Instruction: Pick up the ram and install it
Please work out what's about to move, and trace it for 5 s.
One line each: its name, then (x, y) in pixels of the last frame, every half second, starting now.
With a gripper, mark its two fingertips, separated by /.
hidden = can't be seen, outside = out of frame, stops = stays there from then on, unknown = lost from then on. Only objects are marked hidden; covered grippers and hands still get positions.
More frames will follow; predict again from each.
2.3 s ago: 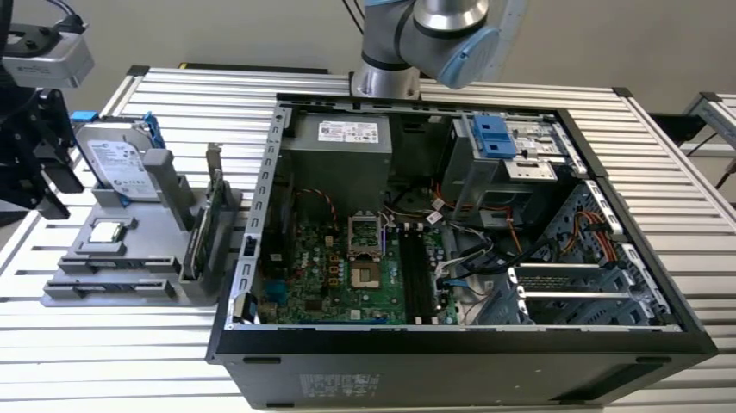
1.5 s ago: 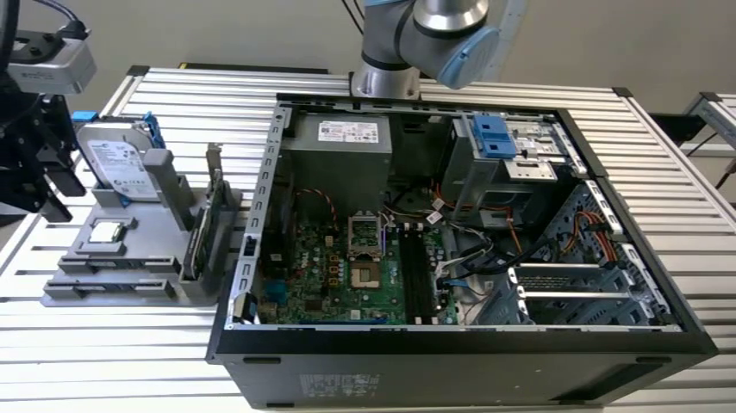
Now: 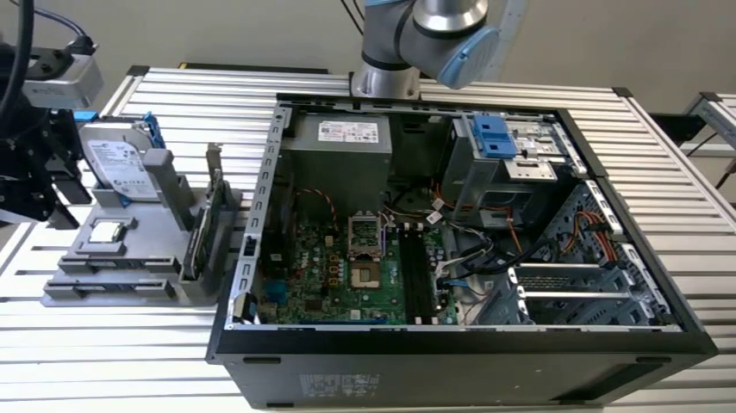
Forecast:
gripper: (45, 242)/(80, 179) (47, 244)/(81, 181) (49, 246)/(82, 183) (50, 248)/(83, 185) (51, 250)/(84, 187) (53, 252)/(85, 189) (54, 254)/(86, 191) (55, 256)/(87, 193) (56, 258)/(87, 195) stops

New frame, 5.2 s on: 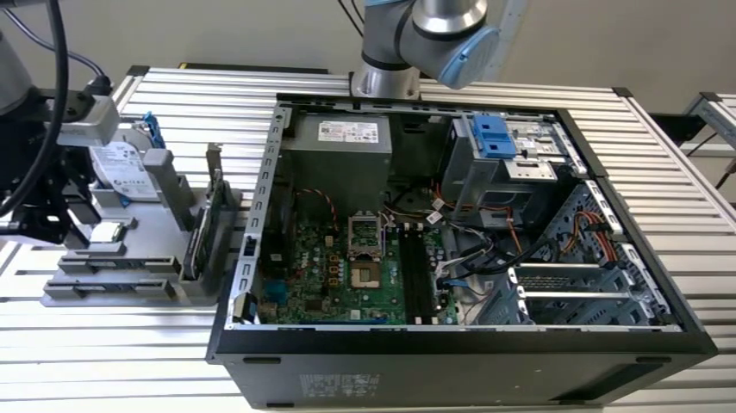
gripper: (59, 262)/(90, 200) (60, 263)/(90, 201) (60, 264)/(90, 201) (61, 265)/(91, 202) (62, 266)/(92, 204) (63, 268)/(93, 206) (64, 269)/(93, 207) (64, 271)/(94, 209) stops

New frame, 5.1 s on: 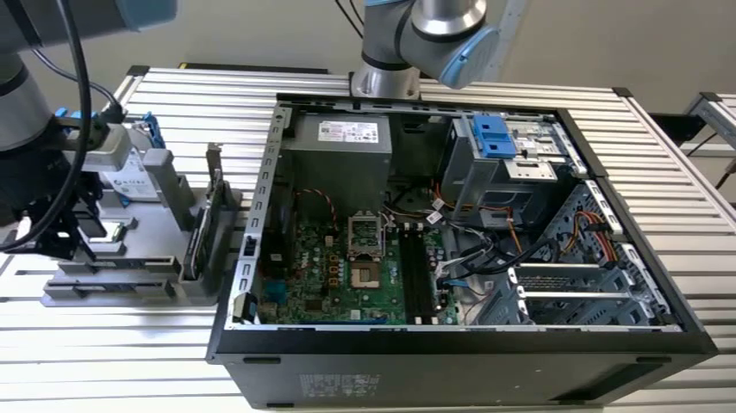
gripper: (67, 276)/(96, 215) (69, 279)/(97, 217) (72, 280)/(99, 219) (80, 281)/(106, 220) (81, 283)/(105, 222) (82, 286)/(104, 225) (83, 290)/(103, 228) (85, 292)/(103, 230) (84, 296)/(103, 234) (82, 301)/(104, 238) (82, 303)/(106, 240)

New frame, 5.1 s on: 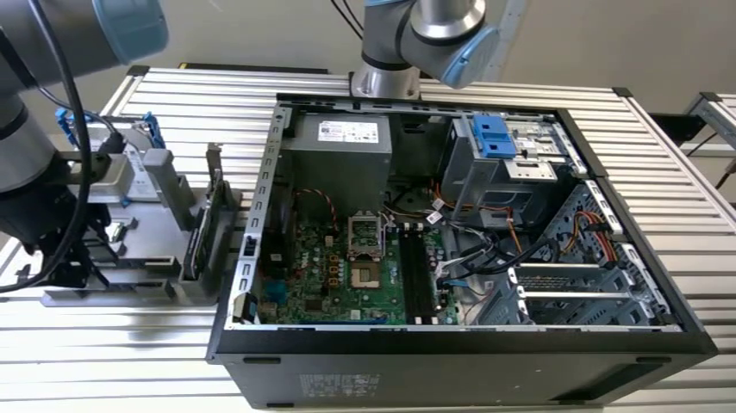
gripper: (82, 304)/(106, 240) (83, 306)/(107, 242) (85, 308)/(109, 245) (87, 310)/(110, 247) (88, 312)/(111, 250) (89, 315)/(112, 252) (90, 317)/(113, 254) (91, 319)/(114, 256) (91, 320)/(114, 257) (91, 320)/(114, 257) (108, 292)/(108, 292)

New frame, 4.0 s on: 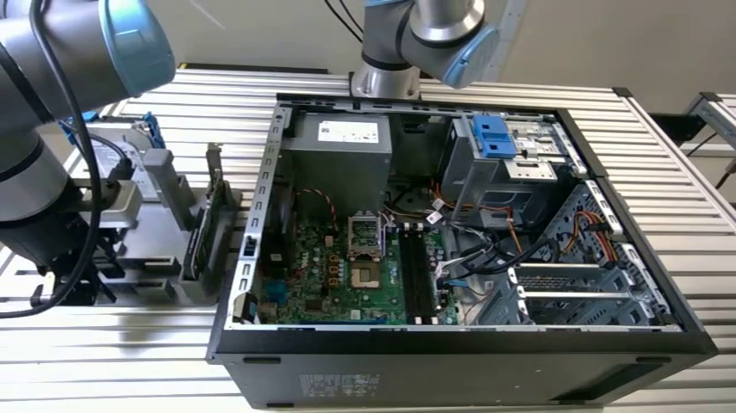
gray RAM stick: (109, 287) (109, 287) (109, 287) (108, 288) (108, 289) (108, 289) (108, 289) (106, 287) (103, 283) (100, 279) (97, 275)
gripper: (91, 320)/(114, 257) (91, 320)/(114, 257) (108, 292)/(108, 292) (108, 292)/(108, 292) (108, 292)/(108, 292) (108, 292)/(108, 292) (108, 292)/(108, 292) (108, 292)/(108, 292) (108, 292)/(108, 292) (102, 286)/(102, 286) (96, 279)/(96, 279)

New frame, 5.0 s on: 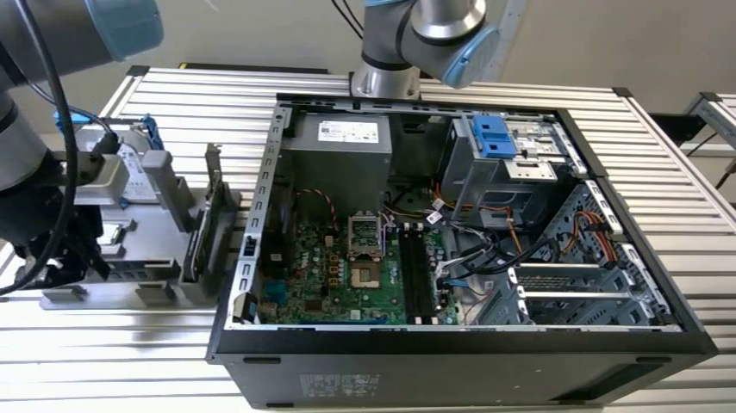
gray RAM stick: (97, 275) (92, 270) (87, 265) (82, 259) (77, 253) (72, 247) (67, 241) (61, 236) (57, 231) (56, 227) (59, 225)
gripper: (96, 279)/(96, 279) (89, 272)/(89, 272) (84, 266)/(84, 266) (79, 261)/(79, 261) (74, 256)/(74, 256) (66, 248)/(66, 248) (61, 242)/(61, 242) (56, 236)/(56, 236) (51, 231)/(51, 231) (49, 228)/(49, 228) (52, 225)/(52, 225)

